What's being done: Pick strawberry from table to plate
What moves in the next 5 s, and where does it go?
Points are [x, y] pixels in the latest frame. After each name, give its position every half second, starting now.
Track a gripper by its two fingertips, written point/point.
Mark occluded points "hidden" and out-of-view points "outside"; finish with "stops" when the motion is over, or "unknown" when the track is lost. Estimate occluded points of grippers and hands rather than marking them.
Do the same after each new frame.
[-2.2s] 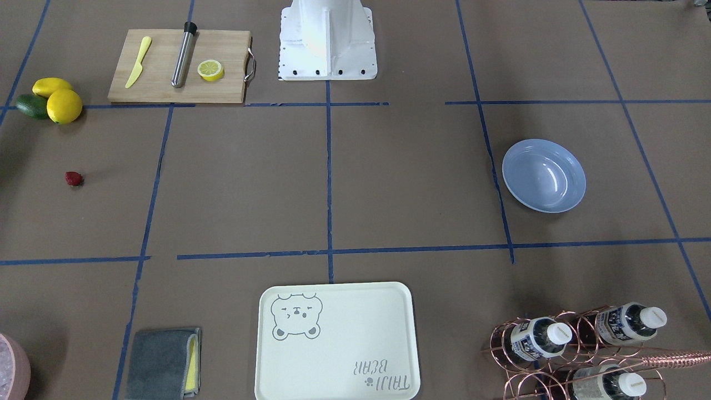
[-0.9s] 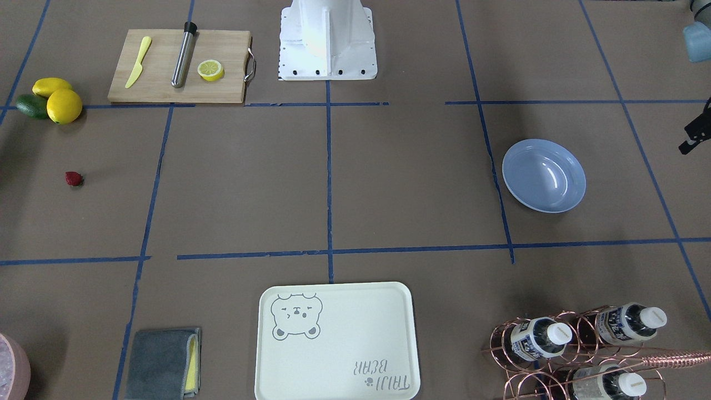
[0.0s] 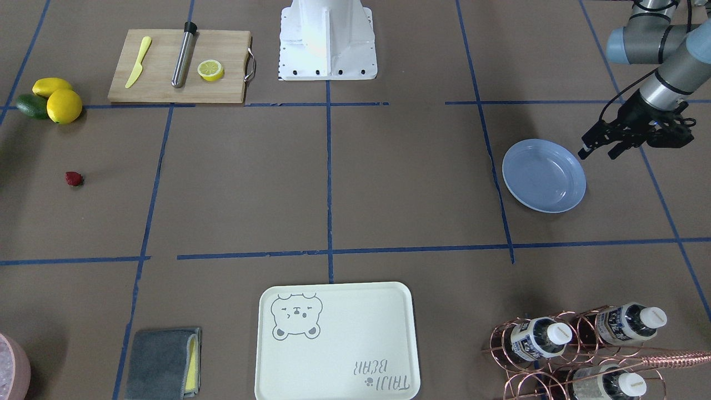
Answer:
blue plate: [544, 176] [544, 176] [544, 175] [543, 174] [540, 174] [528, 176] [517, 179] [413, 175] [346, 172] [336, 172] [328, 171]
robot's left gripper: [610, 157]/[581, 156] [594, 169]/[569, 170] [587, 171]/[568, 171] [580, 170]/[565, 170] [572, 168]/[569, 168] [588, 154]/[586, 154] [563, 165]/[561, 165] [443, 161]/[442, 161] [372, 151]/[370, 151] [371, 147]/[363, 149] [411, 146]/[382, 155]

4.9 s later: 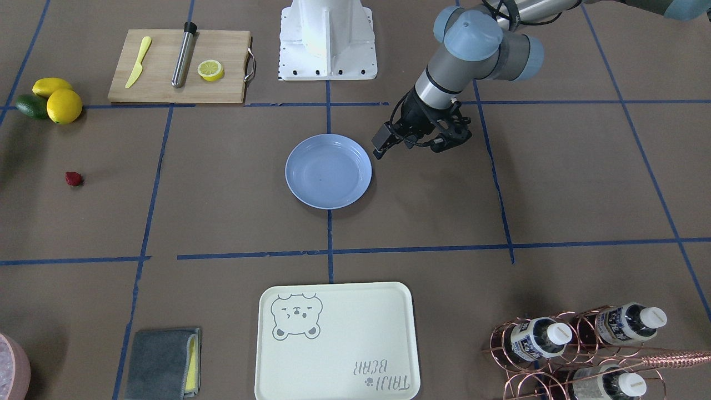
red strawberry: [73, 179] [73, 179] [73, 179] [73, 179] [73, 179] [73, 179] [73, 179] [73, 179] [127, 172] [198, 163] [263, 161]
robot's left gripper: [407, 146]/[379, 154] [447, 151]/[413, 160] [500, 161]/[461, 169] [517, 164]/[477, 172] [518, 165]/[478, 173] [518, 165]/[478, 173] [518, 165]/[478, 173] [518, 165]/[478, 173] [525, 166]/[485, 174] [564, 172]/[521, 178] [615, 177]/[567, 178]
robot's right gripper: outside outside [74, 188]/[34, 191] [87, 178]/[47, 181] [93, 179]/[55, 182] [88, 182]/[64, 184] [87, 181]/[62, 183] [84, 181]/[66, 183] [99, 173]/[86, 175] [180, 169]/[166, 171] [285, 162]/[272, 163]

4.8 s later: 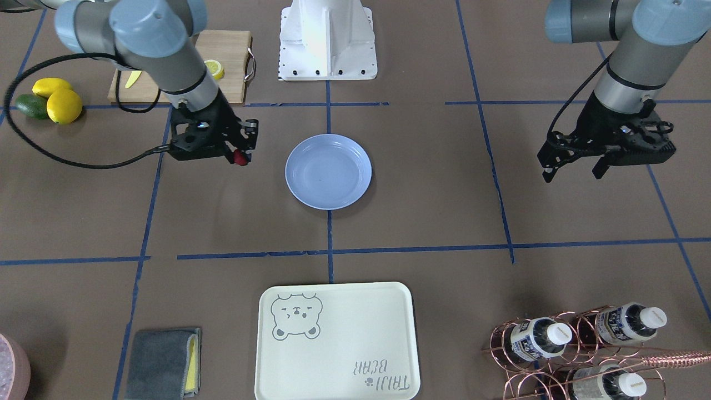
red strawberry: [240, 158] [296, 165] [322, 169] stops
robot's left gripper: [594, 176]/[548, 178] [633, 178]/[584, 178] [642, 178]/[593, 178] [644, 178]/[594, 179] [646, 180]/[597, 181] [699, 177]/[648, 174] outside outside outside outside outside
robot's right gripper: [248, 161]/[234, 163] [314, 167]/[301, 168] [333, 173]/[321, 174] [341, 172]/[317, 173] [341, 167]/[301, 170] [248, 167]/[203, 172] [81, 173]/[31, 183] outside outside outside outside

